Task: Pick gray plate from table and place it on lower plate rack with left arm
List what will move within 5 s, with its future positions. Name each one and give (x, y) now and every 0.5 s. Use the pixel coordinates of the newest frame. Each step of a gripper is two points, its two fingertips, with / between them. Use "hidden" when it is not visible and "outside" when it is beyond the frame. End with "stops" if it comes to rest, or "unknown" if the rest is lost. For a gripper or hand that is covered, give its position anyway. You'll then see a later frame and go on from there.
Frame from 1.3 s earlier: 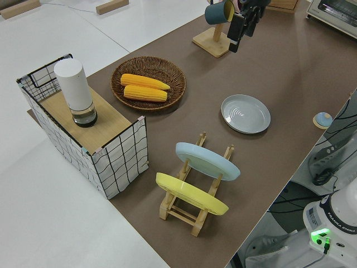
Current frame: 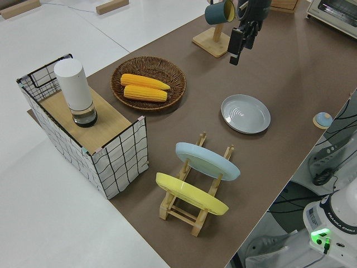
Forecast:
gray plate: (246, 114) (246, 114) (246, 114) (246, 114) (246, 114) (245, 113) (243, 111) (239, 105) (236, 99) (229, 105) (220, 117)
black robot gripper: (234, 64)/(248, 48) (230, 89)/(244, 73) (228, 110)/(241, 94) (227, 123)/(238, 109) (227, 129)/(235, 118) (229, 128)/(234, 121) (230, 125)/(232, 121) (229, 115)/(231, 111) (227, 104)/(229, 101) (222, 103)/(223, 100) (214, 109)/(215, 106)

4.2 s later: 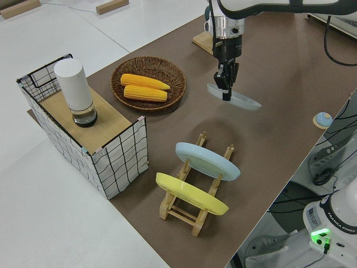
gray plate: (234, 97) (225, 110) (216, 122) (218, 127) (220, 131) (221, 135) stops
black robot gripper: (226, 100)/(228, 97) (219, 106)/(220, 102) (211, 112)/(212, 108) (215, 115)/(216, 112) (218, 119)/(219, 115) (223, 114)/(224, 110) (230, 92)/(231, 87) (236, 69)/(238, 64) (238, 50)/(244, 41) (235, 40)/(248, 26) (230, 41)/(248, 23)

